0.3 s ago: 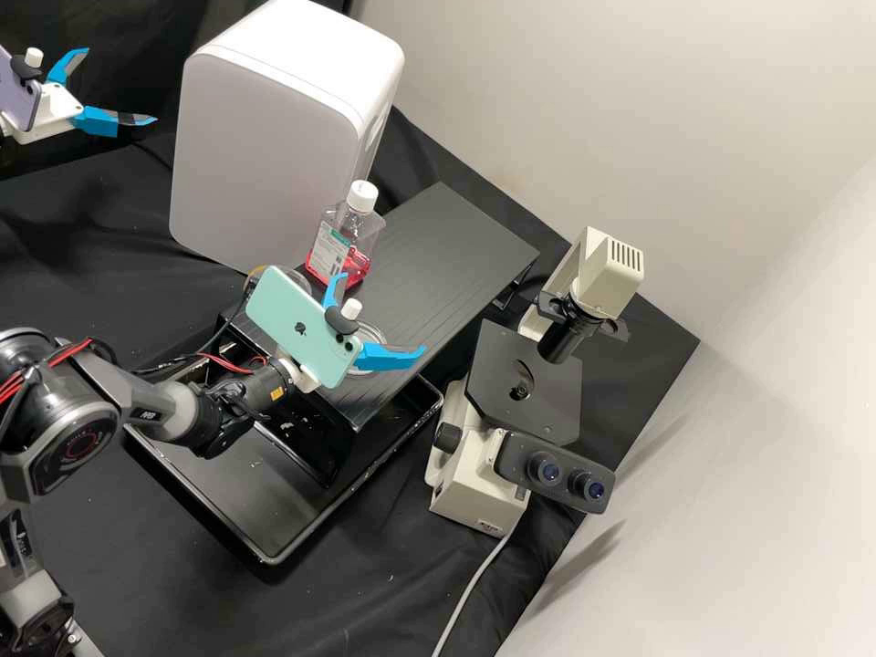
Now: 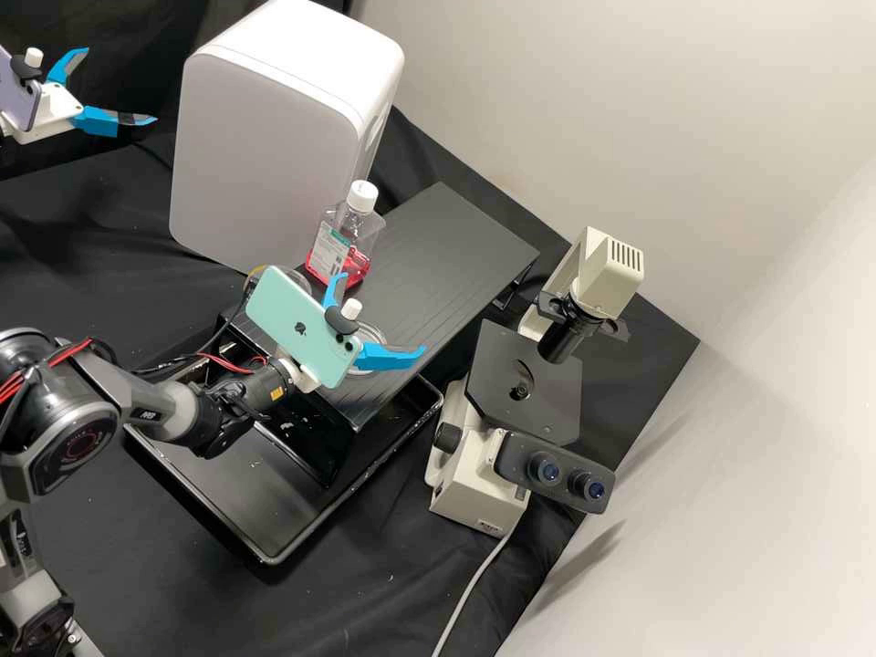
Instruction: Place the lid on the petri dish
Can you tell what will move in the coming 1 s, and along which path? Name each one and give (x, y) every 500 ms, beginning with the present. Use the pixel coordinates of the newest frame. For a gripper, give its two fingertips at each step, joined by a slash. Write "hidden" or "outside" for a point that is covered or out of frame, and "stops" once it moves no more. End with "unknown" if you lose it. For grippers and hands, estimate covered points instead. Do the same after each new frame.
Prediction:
robot's left gripper: (147, 122)/(81, 58) (160, 149)/(109, 74) (145, 228)/(128, 138)

